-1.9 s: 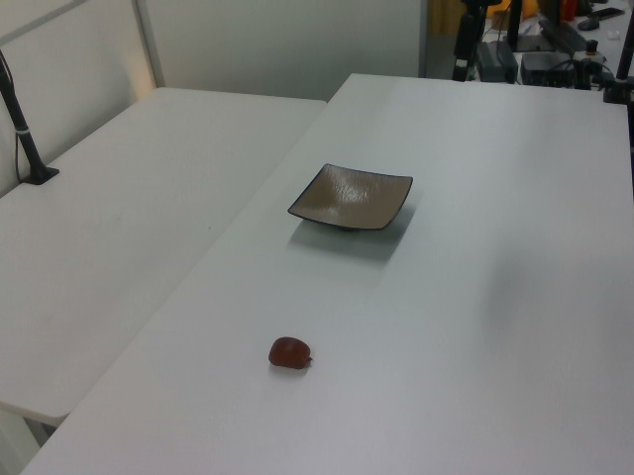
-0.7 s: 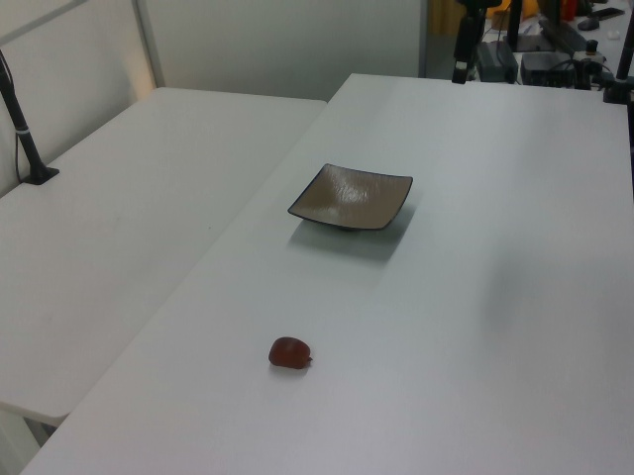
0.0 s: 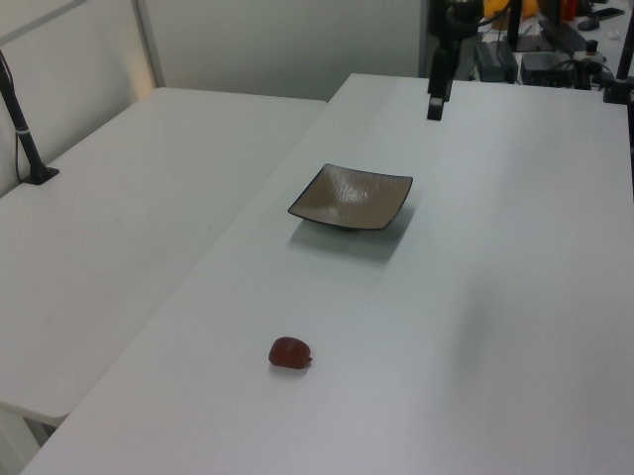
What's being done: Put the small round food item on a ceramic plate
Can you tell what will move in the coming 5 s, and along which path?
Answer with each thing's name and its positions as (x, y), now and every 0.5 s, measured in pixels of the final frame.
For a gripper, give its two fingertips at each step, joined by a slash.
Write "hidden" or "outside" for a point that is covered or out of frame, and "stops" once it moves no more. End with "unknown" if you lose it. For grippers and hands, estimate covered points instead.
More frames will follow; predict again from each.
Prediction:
small round reddish-brown food item: (290, 353) (290, 353) (290, 353) (290, 353) (290, 353) (290, 353) (290, 353) (290, 353) (288, 350) (283, 318) (294, 230)
gripper: (440, 104)/(432, 122) (386, 140)/(367, 159) (341, 179)/(321, 202) (322, 242)/(301, 273) (313, 291)/(290, 325) (305, 318)/(283, 354) (299, 329)/(280, 365) (293, 343)/(281, 365) (289, 349)/(284, 358) (280, 326)/(275, 334) (286, 221)/(280, 228)

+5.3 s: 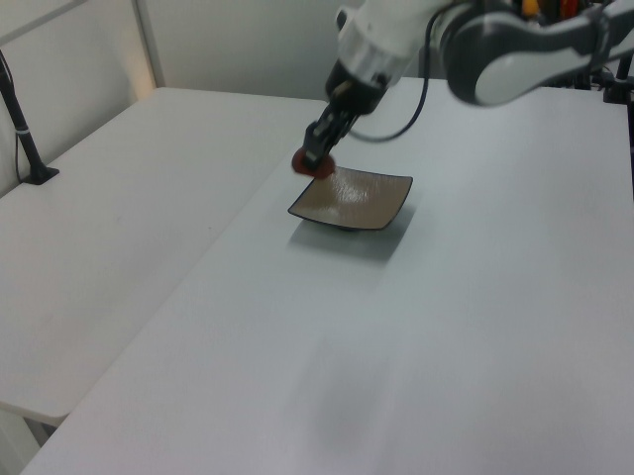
small round reddish-brown food item: (313, 163) (366, 109) (384, 84) (387, 99) (364, 139) (352, 174) (349, 197) (350, 205) stops
gripper: (318, 157)/(310, 163) (369, 108)/(364, 113) (385, 83)/(382, 87) (388, 103)/(385, 107) (363, 140)/(359, 145) (351, 176)/(347, 181) (350, 197)/(346, 203) (353, 204)/(347, 213) (358, 194)/(346, 214) (362, 144)/(350, 163) (445, 71)/(438, 86)

